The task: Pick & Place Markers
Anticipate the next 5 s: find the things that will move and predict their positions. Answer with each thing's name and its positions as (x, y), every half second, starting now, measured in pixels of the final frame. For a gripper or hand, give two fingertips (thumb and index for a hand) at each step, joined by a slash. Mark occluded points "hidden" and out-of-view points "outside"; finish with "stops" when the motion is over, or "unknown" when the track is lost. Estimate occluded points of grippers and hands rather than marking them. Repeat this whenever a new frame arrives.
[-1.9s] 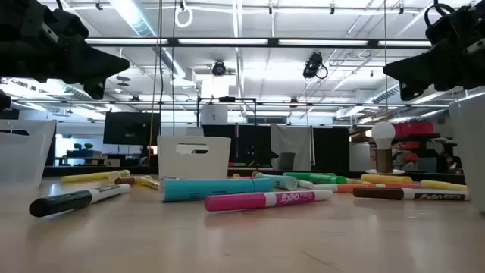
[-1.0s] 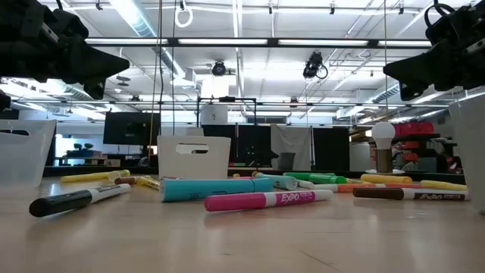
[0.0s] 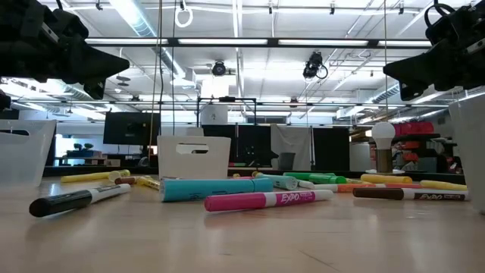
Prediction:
orange-yellow highlighter: (386, 180) (386, 180) (386, 180) (386, 180) (386, 180) (387, 180) (390, 165) (405, 91) hidden hidden hidden
robot's right gripper: (386, 70)/(385, 71) (387, 26)/(385, 28) outside (345, 79)/(346, 81) (382, 143)/(390, 146) (378, 178)/(389, 178) (381, 183)/(384, 183) (389, 100)/(390, 101) outside outside outside

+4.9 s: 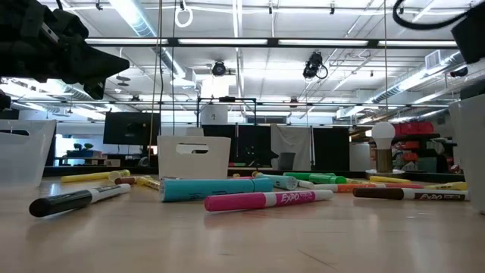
yellow highlighter: (89, 177) (89, 177) (89, 177) (89, 177) (89, 177) (89, 177) (89, 177) (86, 177) (77, 177) (79, 142) (83, 98)
robot's left gripper: (129, 65)/(128, 64) (129, 66)/(128, 64) (129, 66)/(128, 65) (128, 65)/(127, 63) (124, 16)/(123, 15) (149, 45)/(149, 44) (94, 119)/(100, 117) (88, 154)/(100, 155) (81, 177)/(92, 178) (82, 179)/(85, 180) (96, 129)/(98, 130)

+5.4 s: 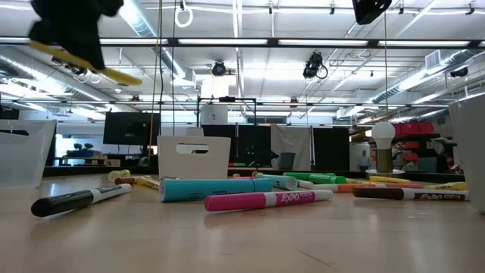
yellow highlighter: (86, 64) (47, 116) (9, 168) (2, 179) stops
robot's left gripper: (94, 66)/(96, 65) outside outside outside outside (77, 74)/(83, 53) (147, 71)/(157, 63) (194, 94)/(202, 88) (206, 159)/(223, 154) (202, 173)/(218, 169) (197, 163)/(196, 167)
robot's right gripper: outside outside outside outside outside outside outside outside/(269, 9) (279, 17)/(280, 33) (288, 9)/(288, 28) (288, 10)/(288, 29)

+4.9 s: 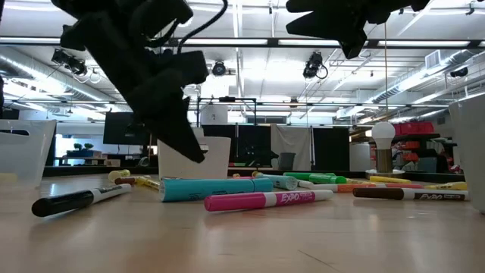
red Expo marker: (167, 180) (167, 180) (167, 180) (171, 180) (184, 140) (206, 93) (203, 118) (199, 134) (192, 151) hidden hidden
yellow marker with black lettering: (152, 184) (152, 184) (151, 184) (127, 184) stops
marker with dark red cap: (133, 180) (133, 180) (133, 180) (110, 180) stops
hand on the left: outside outside outside outside outside outside (343, 153)/(344, 155) (327, 152)/(329, 153) (327, 150)/(330, 152) (333, 149)/(336, 151) (342, 147)/(345, 150)
hand on the right: outside outside outside outside outside outside (348, 152)/(346, 154) (333, 150)/(331, 152) (334, 149)/(332, 152) (340, 146)/(337, 149) (350, 145)/(347, 149)
robot's left gripper: (198, 159)/(201, 161) (194, 174)/(186, 181) (185, 188)/(181, 191) (181, 191)/(178, 193) (199, 135)/(197, 135) (211, 88)/(211, 88) (205, 119)/(207, 118) (200, 135)/(202, 135) (195, 157)/(198, 157) (195, 167)/(198, 167) (197, 160)/(208, 159)

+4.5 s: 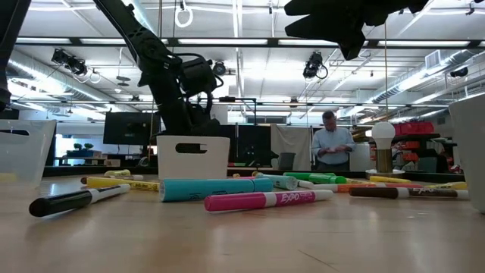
green highlighter: (309, 177) (309, 177) (309, 177) (309, 177) (309, 177) (309, 177) (309, 177) (309, 177) (308, 177) (307, 171) (313, 128)
hand on the left: (333, 149)/(336, 151) (342, 147)/(345, 150) (351, 146)/(355, 149) (365, 144)/(370, 147) (388, 141)/(393, 145) (415, 139)/(421, 143) (423, 157)/(425, 164) (432, 164)/(431, 173) outside outside outside
hand on the right: (340, 146)/(337, 149) (350, 145)/(347, 149) (360, 144)/(357, 148) (371, 143)/(372, 147) outside outside outside outside outside outside outside
robot's left gripper: (195, 167)/(198, 167) (197, 160)/(208, 159) (220, 84)/(227, 76) (204, 82)/(212, 75) (221, 26)/(221, 6) (219, 35)/(219, 16) (217, 40)/(218, 22) stops
robot's right gripper: (287, 12)/(287, 31) (287, 13)/(287, 31) (288, 17)/(288, 35) (287, 18)/(288, 35) (294, 31)/(294, 44) (332, 102)/(339, 106) (317, 148)/(321, 145) (313, 180)/(315, 177) (314, 182)/(315, 181) (313, 182)/(314, 181) (303, 130)/(305, 130)

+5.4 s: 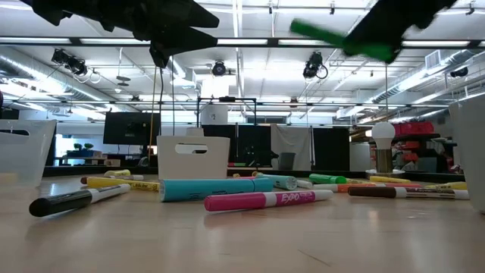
thin yellow marker: (447, 187) (447, 187) (447, 187) (447, 187) (447, 187) (447, 187) (447, 187) (447, 187) (447, 187) (424, 167) (368, 115)
robot's left gripper: (217, 41)/(218, 23) (220, 46)/(222, 30) (220, 46)/(222, 30) (220, 47)/(222, 30) (220, 47)/(222, 30) (220, 46)/(222, 30) (220, 46)/(222, 30) (219, 47)/(222, 30) (220, 49)/(222, 33) (220, 50)/(222, 34) (221, 46)/(222, 30)
robot's right gripper: (351, 42)/(348, 49) outside outside outside outside outside (399, 15)/(396, 25) (416, 108)/(411, 108) (449, 192)/(434, 186) (446, 198)/(443, 197) (362, 120)/(362, 120)

